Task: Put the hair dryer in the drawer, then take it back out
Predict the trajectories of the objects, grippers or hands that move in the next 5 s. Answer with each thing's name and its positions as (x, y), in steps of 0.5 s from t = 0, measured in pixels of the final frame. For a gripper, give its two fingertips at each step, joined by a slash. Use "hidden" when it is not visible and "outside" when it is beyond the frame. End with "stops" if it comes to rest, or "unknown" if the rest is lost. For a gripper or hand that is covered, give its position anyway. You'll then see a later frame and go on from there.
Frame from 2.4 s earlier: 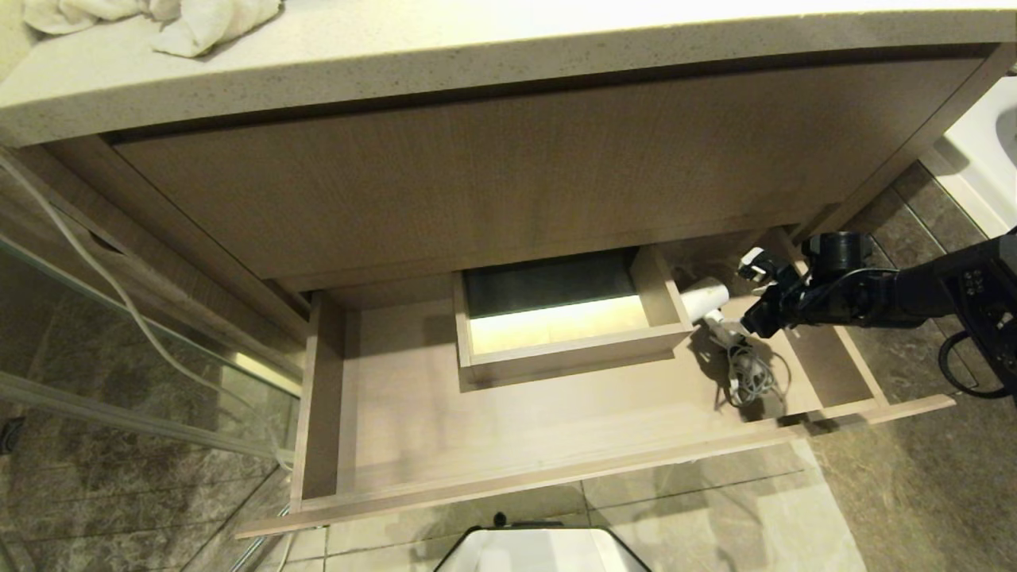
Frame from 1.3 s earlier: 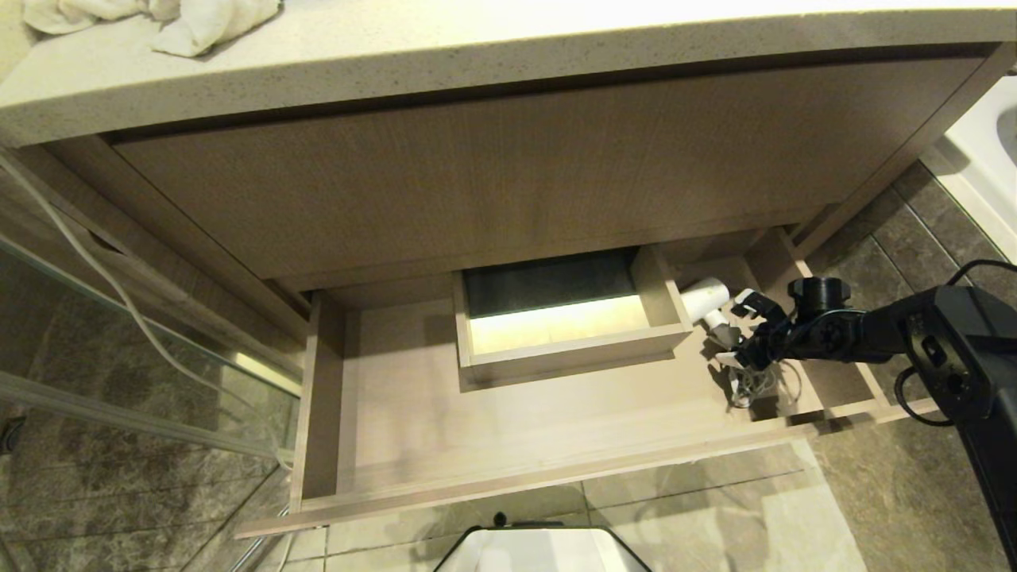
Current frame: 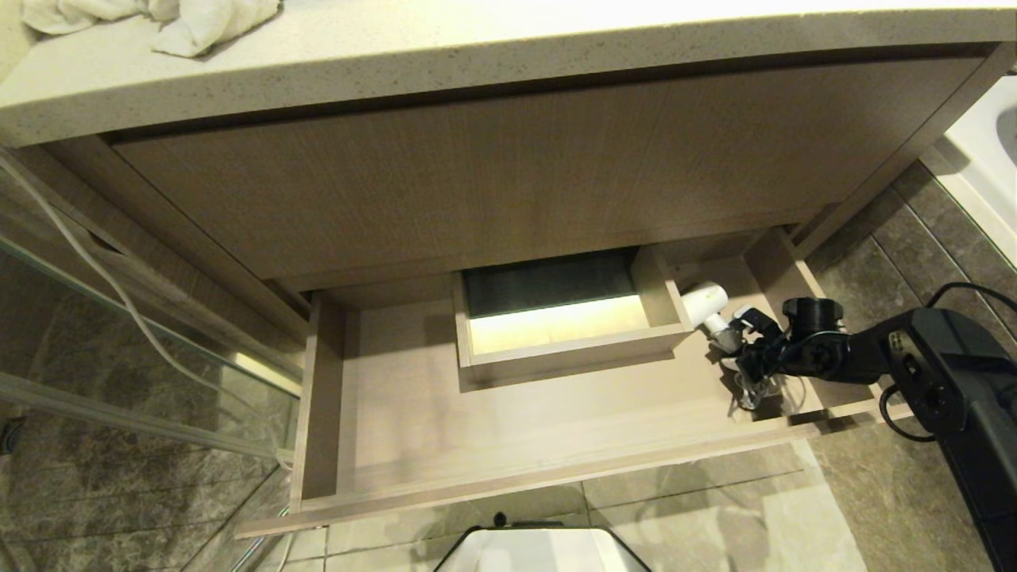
white hair dryer with cord: (725, 332) (734, 326) (750, 308) (764, 294) (791, 282) (835, 260) (879, 238) (907, 226) (923, 212) (936, 195) (942, 187)
light wooden drawer: (572, 386) (572, 386) (572, 386) (572, 386) (572, 386) (572, 386) (571, 389) (569, 397) (568, 404) (566, 408) (565, 413)
robot's right gripper: (720, 375)/(737, 361) (740, 358)/(757, 344) (765, 337)/(784, 322) (777, 323)/(797, 308) (811, 320)/(833, 303) (865, 297)/(892, 276) (932, 286)/(966, 261) (1003, 285)/outside outside outside outside

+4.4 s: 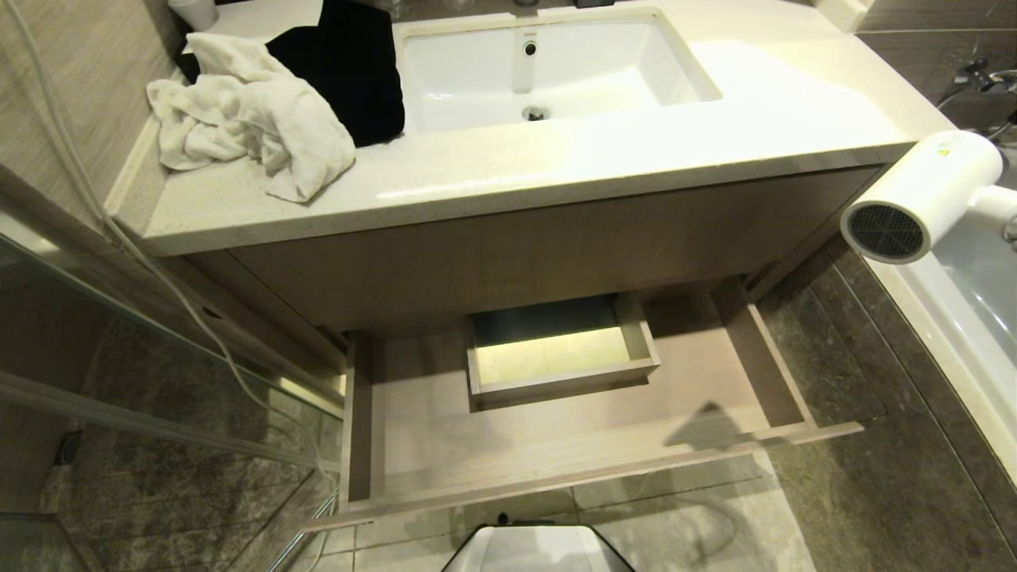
white hair dryer with cord: (934, 197) (941, 188) (947, 180) (944, 184) (946, 186) (914, 187) (883, 187) (857, 180) (852, 177) (855, 178) (849, 170)
light wooden drawer: (566, 407) (565, 412) (564, 418) (569, 449) (575, 481) (577, 490) stops
robot's right gripper: outside outside outside outside outside outside (940, 236)/(974, 214) (859, 228)/(886, 207) (856, 221)/(899, 188) (945, 196)/(975, 171) (1002, 246)/(1003, 244)

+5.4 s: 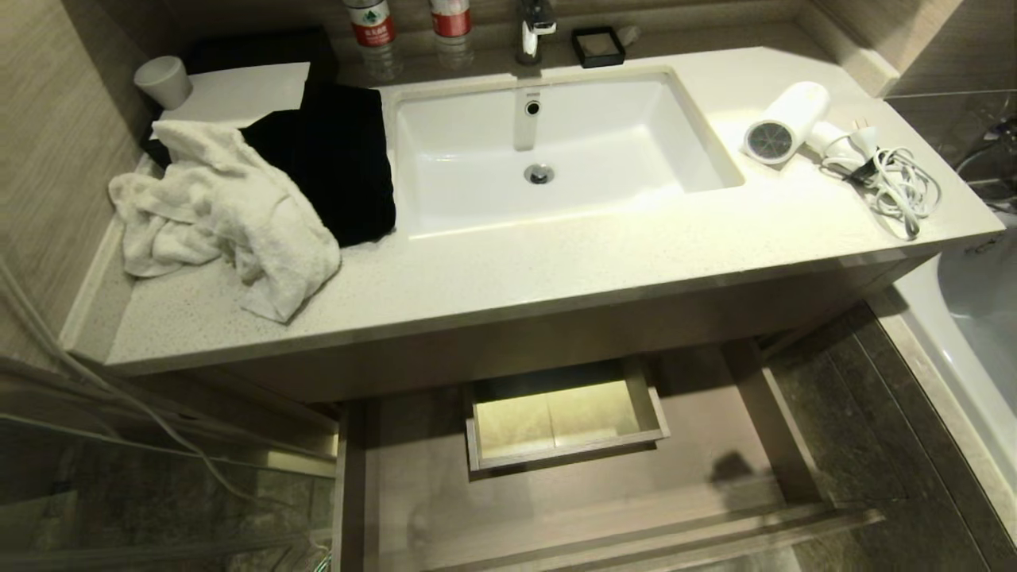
white hair dryer with cord: (829, 148) (806, 115) (786, 86) (796, 61) (818, 38) (885, 20) hidden hidden hidden hidden hidden
light wooden drawer: (575, 472) (568, 442) (563, 409) (564, 401) (565, 397) (568, 390) (571, 380) (575, 377) (579, 383) (581, 390) (582, 391)
robot's right gripper: outside outside outside outside outside outside outside outside outside (984, 379)/(986, 378) (977, 449)/(979, 447)

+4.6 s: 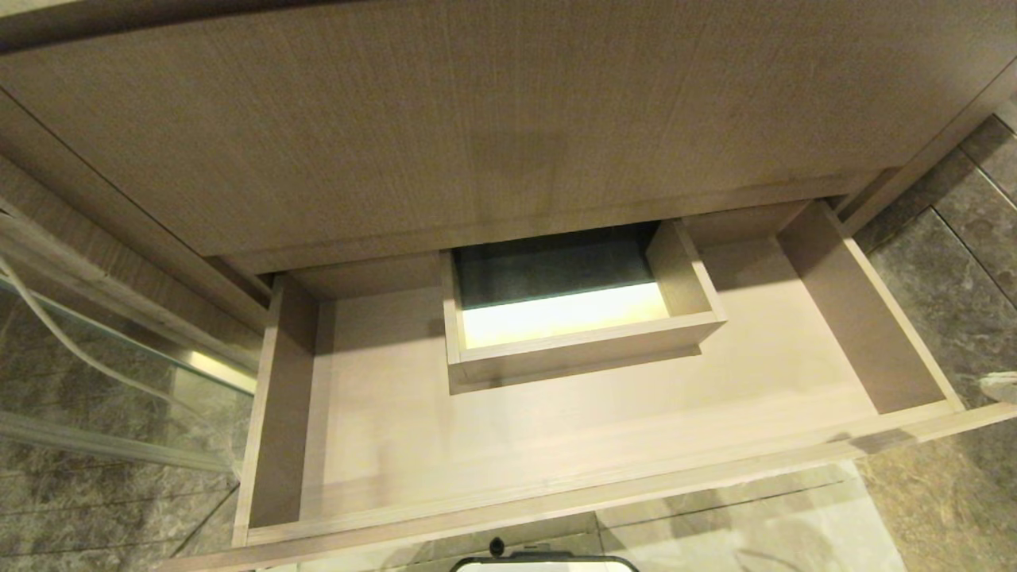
light wooden drawer: (582, 391) (582, 391) (582, 391) (574, 376) (553, 304) (553, 262) stops
robot's right gripper: (979, 400)/(981, 399) (969, 450)/(971, 449) (929, 473)/(931, 472) (908, 433)/(909, 432) (839, 281)/(841, 280) (863, 334)/(865, 333) (894, 381)/(896, 380) (925, 449)/(927, 448) outside outside outside

